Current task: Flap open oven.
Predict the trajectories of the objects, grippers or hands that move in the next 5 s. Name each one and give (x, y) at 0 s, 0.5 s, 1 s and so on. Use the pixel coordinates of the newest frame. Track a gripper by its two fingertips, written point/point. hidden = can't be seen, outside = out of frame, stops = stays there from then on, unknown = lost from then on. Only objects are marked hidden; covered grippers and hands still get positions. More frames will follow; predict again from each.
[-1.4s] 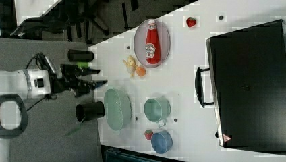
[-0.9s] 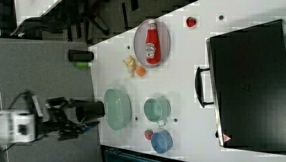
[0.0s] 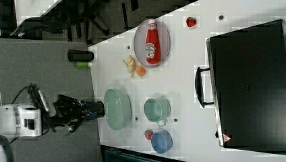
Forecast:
blue oven door with black handle: (212, 85) (212, 85) (212, 85) (212, 85) (212, 85) (212, 85) (211, 85) (209, 85) (206, 85) (204, 85) (202, 85)
robot gripper: (103, 114)/(98, 106) (128, 108)/(126, 102) (154, 103)/(154, 99) (177, 98)/(177, 96) (195, 96)/(195, 94) (212, 94)/(212, 92) (210, 92)/(210, 90) (208, 90)/(208, 89) (203, 90)/(203, 89) (198, 89)/(198, 88) (193, 89)/(193, 88)

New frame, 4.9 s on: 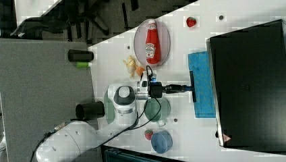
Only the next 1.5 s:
robot gripper: (194, 89)/(194, 88) (193, 88)/(193, 87) (174, 82)/(173, 80) (143, 73)/(143, 70)

